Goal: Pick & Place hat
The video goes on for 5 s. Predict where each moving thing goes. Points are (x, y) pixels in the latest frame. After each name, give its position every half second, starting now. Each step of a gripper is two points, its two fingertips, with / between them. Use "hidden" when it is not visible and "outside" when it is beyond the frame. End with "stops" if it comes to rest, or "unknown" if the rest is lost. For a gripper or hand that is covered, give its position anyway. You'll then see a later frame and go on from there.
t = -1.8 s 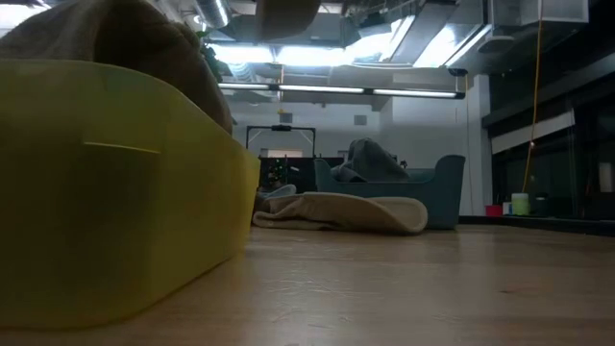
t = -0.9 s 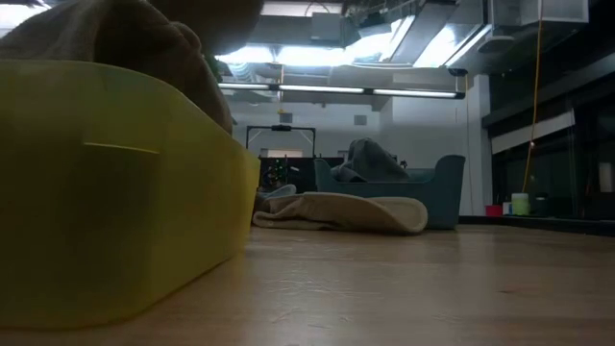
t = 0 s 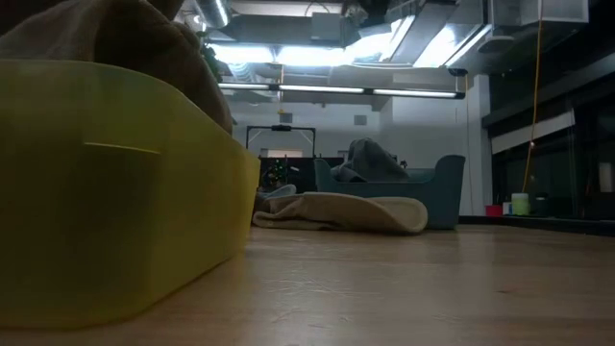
tan cap: (91, 19) (125, 38) (138, 62) (150, 83) (153, 87) (156, 91) (152, 101) (120, 136) stops
tan cap: (115, 125) (115, 125) (123, 136) (130, 144) (130, 144) (130, 144) (136, 148) (168, 165) stops
robot's left gripper: outside outside (111, 50)/(109, 47) (109, 94)/(99, 79) (138, 23)/outside outside outside (90, 113)/(90, 113) (107, 79)/(106, 79) (231, 37)/(231, 37) (259, 80)/(259, 80)
robot's right gripper: outside outside outside outside/(346, 0) outside/(346, 2) outside/(346, 2) outside/(345, 2) outside/(346, 2) outside/(347, 4) (370, 35)/(366, 51) (356, 124)/(360, 130)

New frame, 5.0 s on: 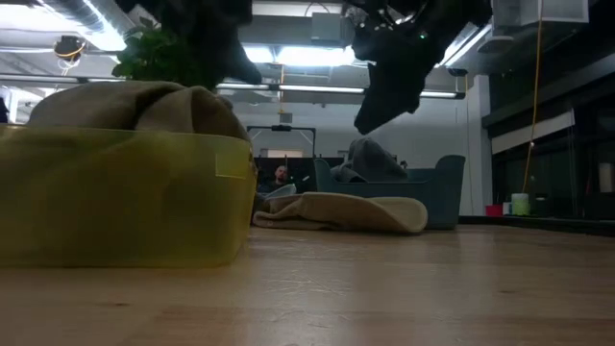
tan cap: (339, 212) (339, 212) (339, 212) (339, 212) (338, 212) (338, 212) (338, 212) (339, 212) (340, 212) (315, 196) (296, 165)
robot's left gripper: (259, 83)/(259, 83) (259, 102)/(259, 102) (259, 103)/(259, 103) (259, 103)/(259, 103) (258, 95)/(258, 95) (259, 82)/(259, 82) (253, 90)/(253, 90) (251, 95)/(251, 95) (248, 101)/(247, 101) (247, 103)/(247, 103) (246, 93)/(246, 93)
robot's right gripper: (357, 127)/(361, 132) (354, 157)/(358, 161) (350, 200)/(355, 199) (353, 203)/(357, 203) (350, 175)/(350, 175) (345, 125)/(347, 128) (335, 154)/(345, 166) (339, 203)/(356, 210) (350, 210)/(364, 211) (342, 186)/(343, 186) (314, 130)/(315, 131)

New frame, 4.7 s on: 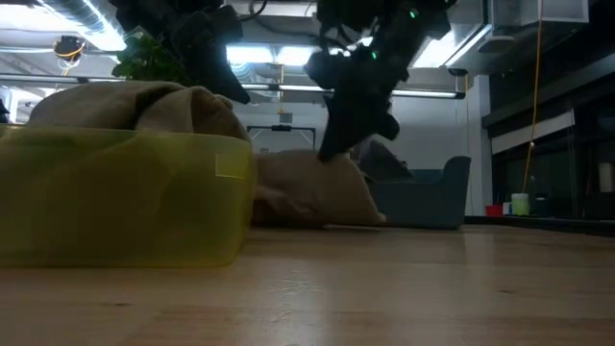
tan cap: (306, 189) (292, 153) (277, 116) (274, 95) (286, 98) (292, 104) (293, 107) (297, 98) (287, 72) (274, 47) (271, 36)
robot's left gripper: (247, 104)/(247, 104) (243, 81)/(243, 81) (234, 58)/(234, 58) (227, 45)/(227, 44) (225, 38)/(225, 38) (225, 38)/(225, 38) (225, 36)/(225, 35) (216, 51)/(217, 45) (219, 53)/(221, 34) (219, 56)/(226, 44) (242, 47)/(245, 32)
robot's right gripper: (324, 162)/(325, 163) (315, 119)/(316, 120) (309, 68)/(310, 70) (333, 61)/(334, 63) (331, 44)/(332, 46) (315, 38)/(315, 40) (315, 48)/(316, 49) (325, 47)/(326, 49) (320, 13)/(321, 16) outside outside

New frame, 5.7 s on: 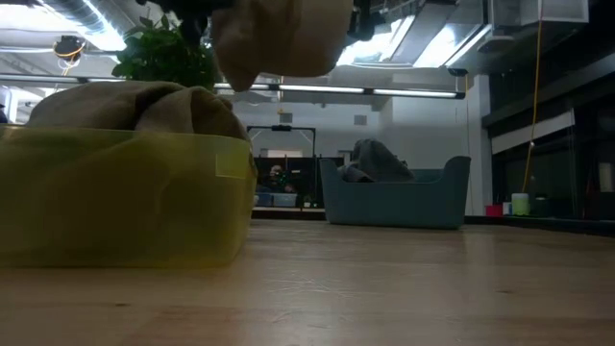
tan cap: (279, 27) (133, 24) (194, 44) (205, 65) (228, 68) (238, 77) (255, 75) (256, 72) (264, 65) (268, 56) (268, 41)
robot's left gripper: (234, 10)/(234, 7) outside outside outside (239, 14)/(240, 11) (255, 34)/(256, 31) (264, 29)/(265, 26) (264, 22)/(265, 19) (266, 21)/(267, 18) (265, 18)/(268, 2) outside
robot's right gripper: outside outside outside/(310, 5) outside/(272, 16) outside/(264, 20) (257, 9)/(268, 23) (273, 23)/(286, 26) (271, 33)/(284, 33) (283, 37)/(284, 36) (298, 28)/(298, 28) outside

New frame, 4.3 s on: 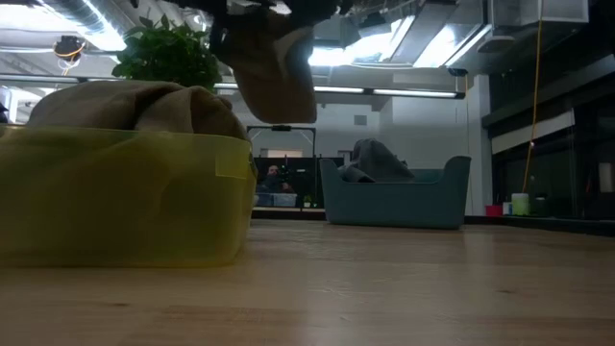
tan cap: (268, 62) (268, 47) (268, 32) (268, 17) (263, 10) (267, 6) (264, 7) (243, 12) (195, 17) (129, 23) (98, 47)
robot's left gripper: (274, 16)/(275, 9) outside outside outside outside outside outside outside outside outside (120, 33)/(119, 31)
robot's right gripper: (289, 37)/(290, 37) (305, 11)/(306, 11) outside outside outside outside outside outside outside outside outside

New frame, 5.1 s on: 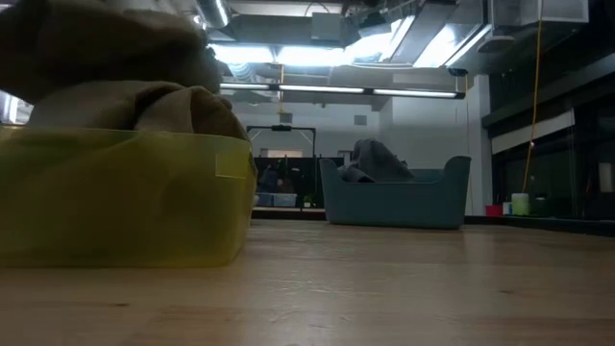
tan cap: (96, 58) (91, 79) (86, 93) stops
blue plastic bin: (395, 197) (395, 197) (395, 197) (395, 197) (395, 197) (395, 197) (395, 197) (395, 197) (395, 197) (382, 196) (386, 196)
robot's left gripper: (121, 48)/(120, 47) (95, 104)/(93, 103) (90, 104)/(75, 84) (115, 62)/(104, 25) (186, 61)/(199, 43) (208, 111)/(223, 100) (208, 123)/(223, 112) stops
robot's right gripper: outside outside outside outside outside/(358, 9) (375, 59)/(368, 73) (365, 106)/(369, 117) (339, 150)/(348, 162) (293, 148)/(303, 162) (255, 168)/(267, 179) (265, 173)/(275, 173)

